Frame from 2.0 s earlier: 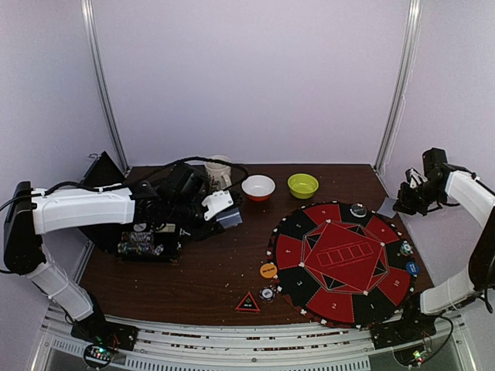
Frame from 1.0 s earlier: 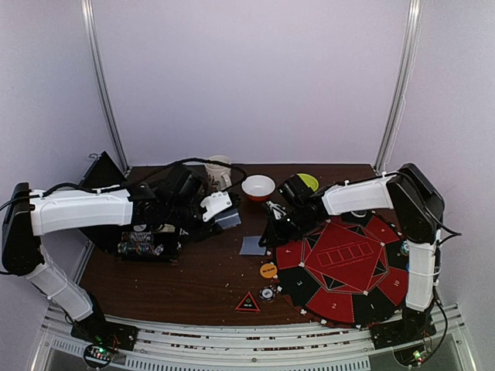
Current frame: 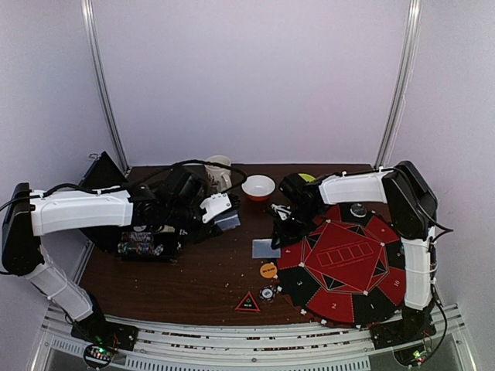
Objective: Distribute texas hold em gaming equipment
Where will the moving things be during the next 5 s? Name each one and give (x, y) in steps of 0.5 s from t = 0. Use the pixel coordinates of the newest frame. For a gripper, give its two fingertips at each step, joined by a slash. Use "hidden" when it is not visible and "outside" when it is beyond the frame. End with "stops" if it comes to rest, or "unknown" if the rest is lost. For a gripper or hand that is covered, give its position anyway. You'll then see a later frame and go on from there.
blue-backed playing card: (227, 218) (226, 218) (225, 218) (224, 217) (229, 217) (234, 214) (257, 191) (333, 203) (384, 225) (394, 230) (394, 230)
right gripper: (271, 245)/(274, 248) (264, 221)/(266, 228) (243, 198)/(247, 208) (227, 211)/(231, 217) (232, 214)/(233, 217) (238, 210)/(240, 212) (263, 186)/(265, 188) (337, 199)/(339, 201) (385, 220)/(387, 221) (397, 223)/(399, 223) (395, 222)/(398, 224)

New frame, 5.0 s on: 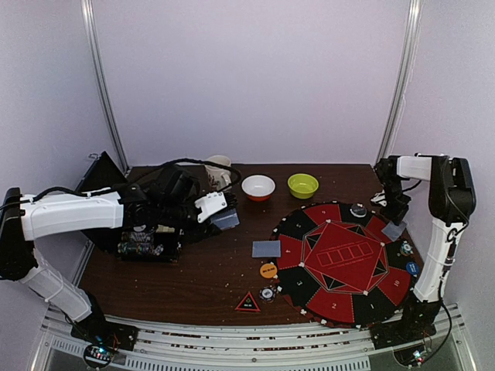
blue-backed playing card: (225, 218) (225, 218) (226, 216) (225, 215) (224, 215) (226, 215) (231, 215) (235, 213) (250, 201) (269, 211) (262, 244)
right gripper: (395, 223)/(398, 224) (383, 207)/(391, 212) (262, 189)/(273, 196) (239, 199)/(246, 207) (224, 208)/(228, 216) (227, 211)/(231, 216) (233, 212)/(236, 216) (240, 211)/(241, 214) (258, 198)/(259, 201) (276, 209)/(277, 211) (268, 240)/(270, 242)

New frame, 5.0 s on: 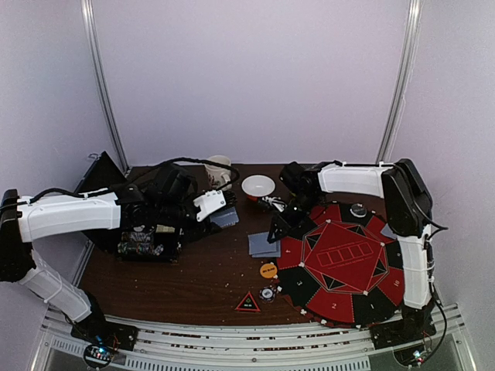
right gripper: (268, 240)/(270, 242) (270, 237)/(271, 241) (271, 234)/(271, 240) (253, 220)/(255, 225) (233, 204)/(237, 210) (228, 208)/(232, 213) (231, 208)/(233, 212) (234, 207)/(236, 210) stops

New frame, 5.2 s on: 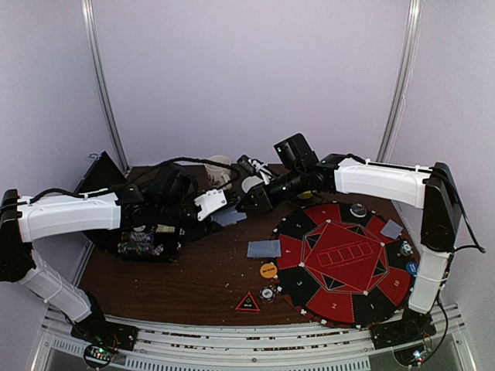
blue-backed playing card: (230, 214) (233, 212) (241, 207) (241, 206) (233, 215) (232, 214) (235, 215) (237, 217) (235, 221) (236, 225) (234, 225)
right gripper: (235, 207)/(237, 209) (240, 206)/(242, 209) (250, 202)/(251, 205) (250, 200)/(252, 203) (241, 209)/(243, 211) (238, 205)/(240, 208) (240, 207)/(241, 210) (242, 209)/(243, 212) (239, 210)/(241, 213) (241, 214)/(243, 217) (236, 216)/(239, 219)

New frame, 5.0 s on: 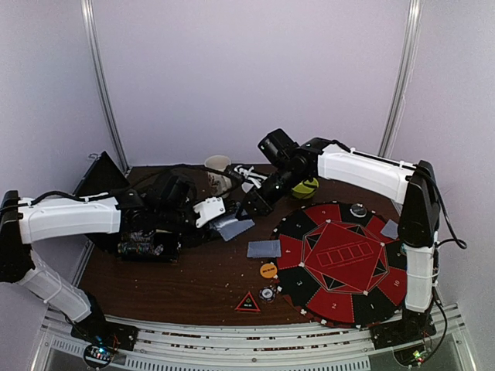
blue-backed playing card: (234, 225) (236, 223) (237, 222) (238, 221) (242, 223) (279, 223) (342, 222) (379, 227) (392, 232) (388, 236) (387, 236)
right gripper: (236, 216)/(239, 219) (237, 215)/(240, 218) (238, 215)/(240, 218) (241, 215)/(243, 218) (247, 216)/(249, 219) (284, 216)/(286, 219) (345, 215)/(348, 217) (378, 220)/(381, 222) (387, 225)/(390, 226) stops

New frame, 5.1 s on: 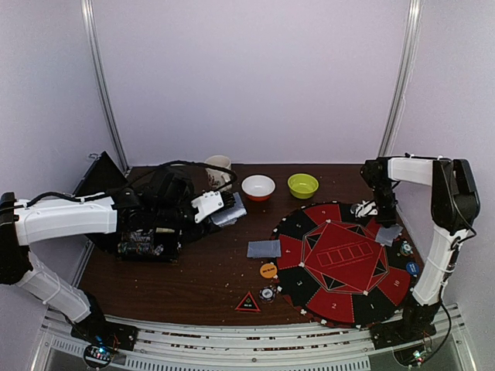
blue-backed playing card: (228, 209) (228, 209) (228, 210) (229, 210) (229, 210) (229, 210) (229, 210) (229, 210) (229, 209) (237, 202) (253, 184)
right gripper: (385, 226)/(388, 226) (387, 221)/(390, 222) (388, 220)/(391, 221) (386, 221)/(391, 223) (383, 222)/(390, 224) (367, 186)/(377, 193) (317, 161)/(329, 174) (262, 179)/(275, 190) (236, 207)/(242, 212) (244, 197)/(246, 200) (262, 179)/(264, 182)

